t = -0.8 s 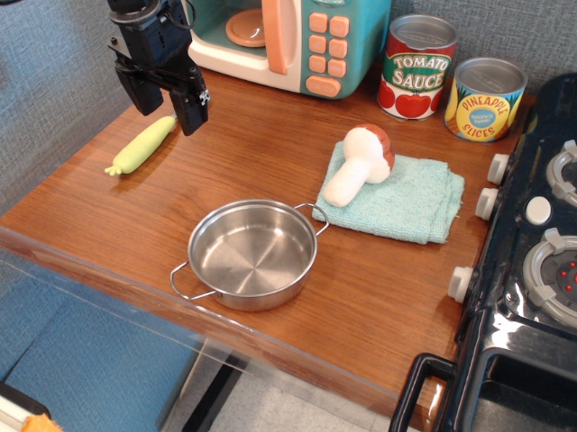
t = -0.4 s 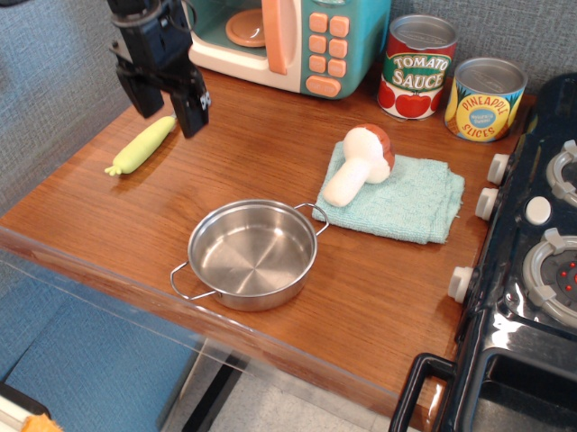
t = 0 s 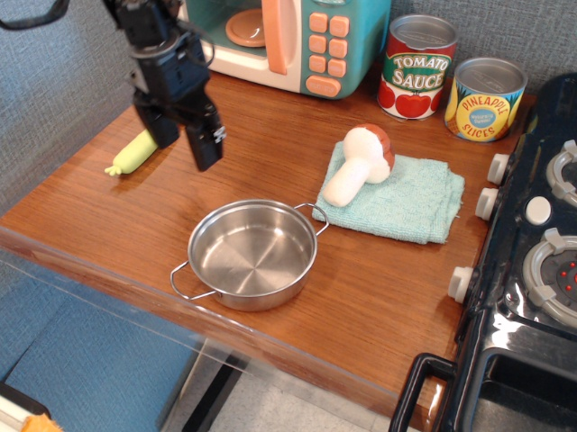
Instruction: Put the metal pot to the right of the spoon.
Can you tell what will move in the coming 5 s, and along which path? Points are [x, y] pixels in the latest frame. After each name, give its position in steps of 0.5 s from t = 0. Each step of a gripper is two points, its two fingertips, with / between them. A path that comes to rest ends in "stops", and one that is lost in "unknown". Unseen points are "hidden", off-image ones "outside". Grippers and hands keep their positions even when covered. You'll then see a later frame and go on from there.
metal pot with two handles: [252, 255] [252, 255] [252, 255] [252, 255] [269, 249] [242, 171] [232, 132] [238, 140] stops
black robot gripper: [168, 144]/[206, 167] [189, 175]/[227, 203] [211, 205]/[248, 239] [218, 216]/[237, 237] [223, 219]/[235, 230] [195, 149]/[208, 159] [185, 115]/[198, 125] [193, 126]/[209, 136] [188, 90]/[221, 109] [183, 72]/[225, 96] [183, 73]/[225, 96]

